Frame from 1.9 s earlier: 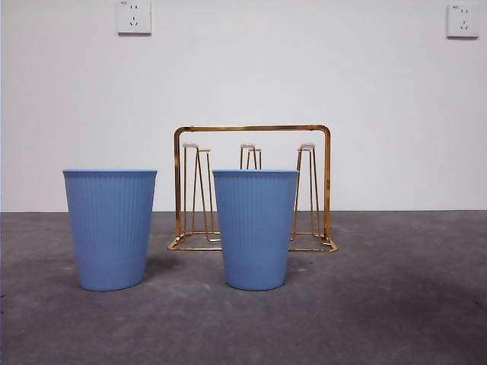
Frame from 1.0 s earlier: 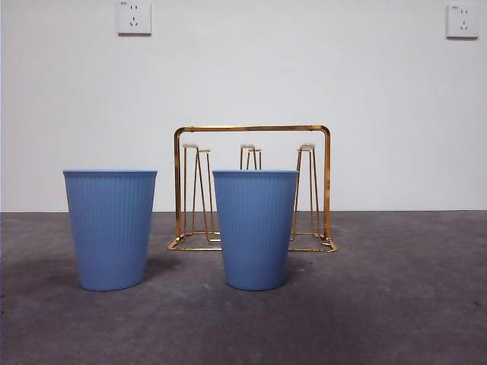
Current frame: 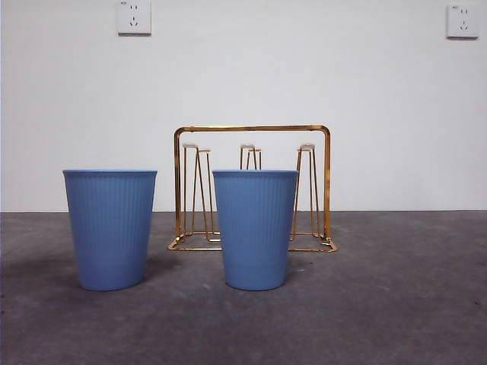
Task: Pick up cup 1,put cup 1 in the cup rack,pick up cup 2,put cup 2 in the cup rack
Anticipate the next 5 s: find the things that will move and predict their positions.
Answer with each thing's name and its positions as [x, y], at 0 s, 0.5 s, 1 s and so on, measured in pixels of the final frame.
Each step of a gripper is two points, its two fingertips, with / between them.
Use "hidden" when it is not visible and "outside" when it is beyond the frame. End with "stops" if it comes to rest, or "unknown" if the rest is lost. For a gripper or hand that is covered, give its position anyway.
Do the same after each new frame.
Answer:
blue ribbed cup: [256, 227] [256, 227] [256, 226] [259, 213] hidden hidden hidden hidden hidden hidden hidden
right gripper: outside [393, 3]/[384, 56] [258, 159]/[324, 178] [285, 187]/[307, 195] outside outside outside outside outside outside outside

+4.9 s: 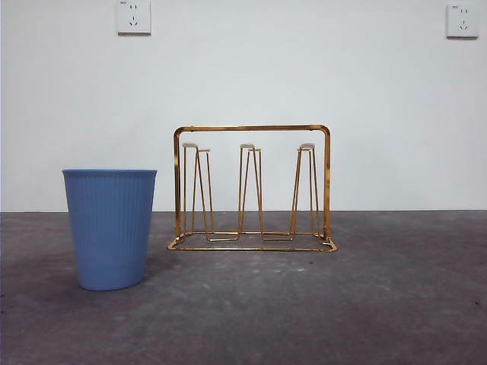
blue ribbed cup: hidden hidden hidden hidden hidden [312, 88] [305, 113] [306, 140] [305, 169] [305, 181] [307, 184]
left gripper: outside outside outside outside outside [292, 78]/[332, 66] [286, 100]/[325, 91] [286, 127]/[325, 120] [285, 156]/[325, 152] [284, 169]/[325, 166] [285, 172]/[327, 168]

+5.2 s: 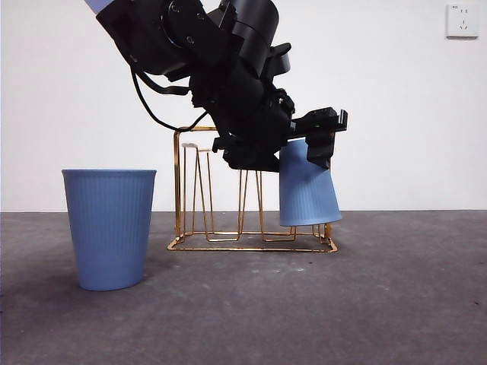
blue ribbed cup: [110, 227] [110, 227] [110, 227] [110, 227] [110, 227] [110, 227] [110, 227] [117, 220] [125, 213] hidden hidden
left gripper: [285, 172]/[328, 169] [287, 191]/[338, 186] [287, 199]/[343, 189] [296, 217]/[358, 197] outside outside outside outside outside outside outside
right gripper: outside outside outside outside outside [143, 92]/[207, 128] [129, 174]/[183, 189] [149, 200]/[174, 208] [158, 205]/[167, 209] outside outside

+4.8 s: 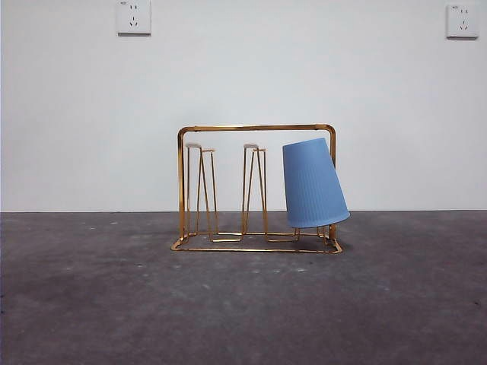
blue ribbed cup: hidden hidden hidden hidden hidden hidden hidden hidden [189, 48] [198, 80] [199, 86]
left gripper: outside outside outside outside outside outside outside outside [167, 43]/[219, 40] [177, 78]/[227, 76] [178, 86]/[227, 84]

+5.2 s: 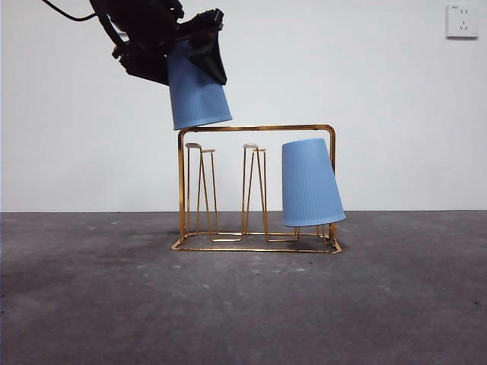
blue ribbed cup: [196, 86] [179, 76] [167, 88] [172, 102] [179, 125] [188, 151] [189, 173] [190, 181] stops
left gripper: [176, 87]/[224, 84] [157, 76]/[208, 76] [146, 88]/[197, 90] [151, 102]/[201, 103] [158, 125]/[208, 126] [167, 158]/[217, 158] [164, 197]/[216, 194] [150, 176]/[206, 160] [128, 72]/[184, 15] outside outside

